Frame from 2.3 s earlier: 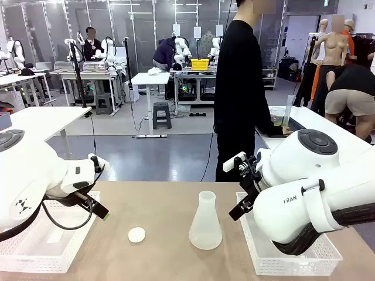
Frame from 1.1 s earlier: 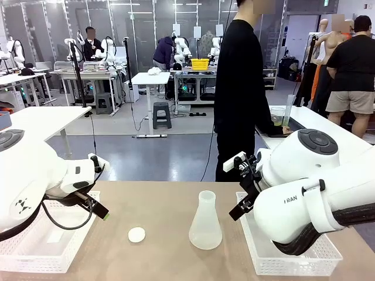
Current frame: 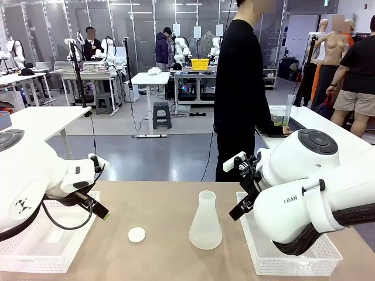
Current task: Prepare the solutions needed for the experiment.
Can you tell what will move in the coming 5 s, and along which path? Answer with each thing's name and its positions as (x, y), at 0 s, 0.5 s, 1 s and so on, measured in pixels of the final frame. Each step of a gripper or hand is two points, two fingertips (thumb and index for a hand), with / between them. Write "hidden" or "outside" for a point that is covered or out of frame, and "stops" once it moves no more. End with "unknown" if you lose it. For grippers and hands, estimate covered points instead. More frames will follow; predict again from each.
plastic graduated cylinder: (287, 114) (287, 114) (287, 114) (287, 114) (287, 114) (286, 114) (286, 113) (272, 110) (228, 117) (193, 123) (167, 129)
clear plastic beaker with handle: (277, 117) (277, 117) (277, 117) (277, 117) (277, 116) (278, 116) (278, 115) (278, 114) (255, 117) (225, 124) (200, 133)
hand on the left: (288, 128)/(292, 132) (288, 128)/(291, 132) (288, 128)/(291, 132) (287, 128)/(290, 132) (286, 127)/(290, 132) (286, 127)/(289, 131) (285, 126)/(289, 131) (274, 118)/(275, 124) (230, 123)/(231, 130) (196, 127)/(196, 135) (172, 133)/(171, 142)
hand on the right: outside outside outside outside outside outside (272, 106)/(271, 111) (273, 105)/(273, 110) (252, 105)/(256, 109) (226, 111)/(229, 115) (204, 119)/(208, 125)
robot's left gripper: (106, 217)/(87, 204) (106, 217)/(87, 204) (116, 211)/(100, 201) (114, 194)/(102, 189) (110, 186)/(99, 183) (102, 162)/(106, 177) (80, 139)/(98, 165) (78, 147)/(94, 172) (92, 161)/(99, 181) stops
robot's right gripper: (253, 202)/(233, 216) (253, 202)/(233, 216) (250, 191)/(228, 200) (250, 176)/(227, 178) (248, 174)/(225, 174) (242, 167)/(222, 160) (231, 157)/(228, 139) (232, 169)/(234, 146) (231, 166)/(233, 142) (232, 167)/(233, 142) (242, 177)/(235, 161)

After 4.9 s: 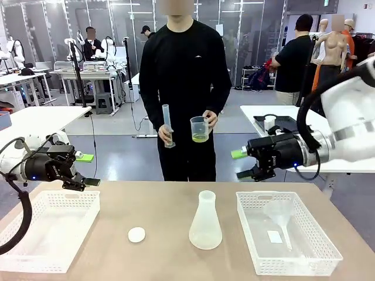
plastic graduated cylinder: (168, 126) (167, 140) (161, 148) (153, 155) (149, 156) (144, 156) (137, 156) (139, 157) (143, 159) (150, 160) (154, 162)
clear plastic beaker with handle: (200, 129) (201, 148) (200, 156) (198, 161) (200, 162) (199, 156) (192, 155) (191, 160) (191, 167) (193, 170) (198, 170)
hand on the left: (172, 130)/(171, 139) (172, 145)/(169, 153) (166, 153)/(163, 161) (159, 160)/(156, 168) (155, 161)/(152, 169) (151, 161)/(148, 168) (145, 161)/(142, 168) (147, 163)/(144, 170) (151, 164)/(148, 172) (157, 166)/(154, 173) (161, 167)/(158, 173)
hand on the right: (204, 116)/(207, 121) (206, 132)/(211, 138) (205, 139)/(210, 145) (203, 143)/(208, 149) (204, 143)/(209, 149) (201, 139)/(206, 143) (195, 137)/(199, 142) (194, 142)/(199, 147) (196, 148)/(201, 154) (199, 150)/(204, 156) (203, 150)/(208, 156)
robot's right gripper: (237, 176)/(232, 157) (261, 178)/(252, 171) (255, 178)/(246, 169) (275, 182)/(270, 190) (275, 188)/(272, 198) (275, 186)/(272, 196) (283, 189)/(285, 201) (281, 195)/(286, 206) (278, 203)/(285, 212) (280, 209)/(285, 214) (281, 210)/(282, 211)

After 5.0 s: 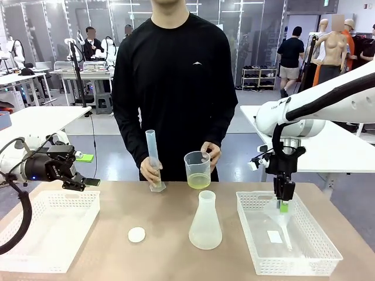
translucent plastic funnel: (281, 217) (280, 213) (277, 206) (277, 195) (280, 183) (284, 171) (284, 165) (283, 164) (262, 157) (229, 154) (211, 155)
robot's right gripper: (281, 210)/(282, 211) (282, 208)/(283, 208) (279, 202)/(280, 202) (277, 184)/(277, 184) (281, 161)/(281, 162) (284, 166)/(284, 168) (282, 165)/(282, 167) (282, 165)/(282, 166) (270, 159)/(270, 160) (227, 154)/(227, 156) (209, 159)/(209, 161)

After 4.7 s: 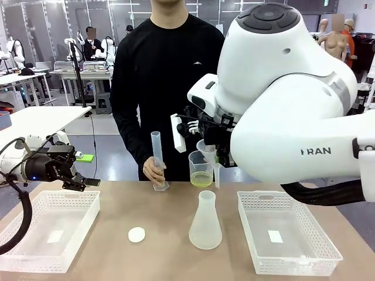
translucent plastic funnel: (216, 155) (209, 155) (205, 157) (207, 161) (208, 168) (207, 178) (208, 183) (208, 186) stops
robot's right gripper: (219, 158)/(219, 160) (208, 159)/(209, 161) (207, 160)/(207, 161) (211, 166)/(211, 167) (211, 173)/(211, 174) (210, 182)/(210, 183) (210, 189)/(211, 190) (210, 187)/(212, 197) (211, 178)/(217, 203) stops

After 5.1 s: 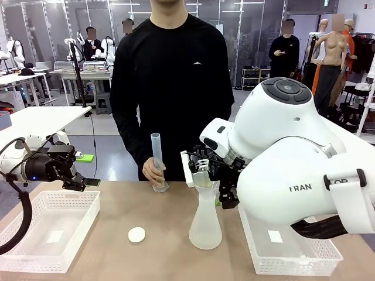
plastic graduated cylinder: (158, 163) (156, 162) (155, 161) (158, 158) (166, 153) (167, 156) (169, 156) (169, 155) (170, 154) stops
clear plastic beaker with handle: (202, 169) (209, 165) (216, 160) (222, 155) (227, 151) (228, 155) stops
hand on the left: (165, 168)/(162, 174) (161, 163)/(159, 173) (157, 157)/(156, 172) (156, 151)/(156, 168) (162, 147)/(159, 162) (164, 149)/(159, 163) (165, 148)/(159, 162) (164, 147)/(158, 161) (165, 146)/(159, 159) stops
hand on the right: (207, 150)/(212, 155) (213, 146)/(218, 150) (219, 141)/(224, 146) (226, 135)/(231, 140) (229, 128)/(236, 133) (226, 134)/(232, 137) (224, 136)/(230, 138) (223, 137)/(229, 139) (219, 138)/(225, 139) (216, 139)/(222, 139) (213, 139)/(219, 140)
robot's right gripper: (212, 177)/(217, 203) (212, 167)/(217, 194) (241, 157)/(240, 179) (281, 161)/(272, 165) (280, 182)/(270, 173) (282, 183)/(272, 174) (276, 183)/(270, 165) (277, 180)/(277, 158) stops

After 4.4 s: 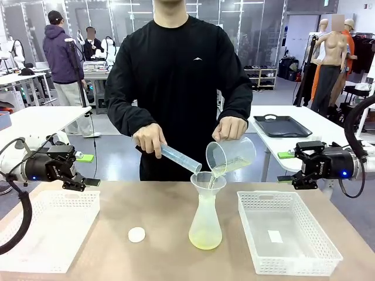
plastic graduated cylinder: (171, 154) (172, 155) (173, 156) (165, 155) (150, 151) (141, 149) (157, 149) (198, 145) (242, 172) (254, 187) (256, 193)
clear plastic beaker with handle: (230, 155) (230, 155) (230, 156) (223, 154) (210, 150) (202, 148) (218, 150) (261, 162) (284, 192) (287, 204) (287, 208)
hand on the left: (166, 145)/(159, 157) (167, 146)/(160, 158) (168, 147)/(160, 159) (162, 148)/(155, 159) (152, 150)/(147, 157) (146, 151)/(143, 157) (158, 149)/(159, 158) (198, 142)/(202, 151) (239, 161)/(245, 171) (241, 170)/(248, 180) (198, 170)/(201, 179)
hand on the right: (216, 139)/(223, 139) (214, 139)/(220, 140) (211, 140)/(217, 140) (209, 137)/(215, 139) (207, 133)/(212, 137) (207, 130)/(213, 136) (219, 134)/(224, 138) (255, 142)/(262, 146) (284, 174)/(291, 175) (291, 174)/(296, 178) (261, 168)/(264, 174)
robot's right gripper: (277, 179)/(278, 156) (277, 179)/(278, 156) (277, 179)/(278, 156) (277, 179)/(278, 156) (277, 179)/(278, 156) (281, 169)/(272, 151) (272, 164)/(253, 156) (274, 174)/(251, 168) (277, 172)/(254, 166) (261, 178)/(237, 171) (246, 185)/(222, 175)

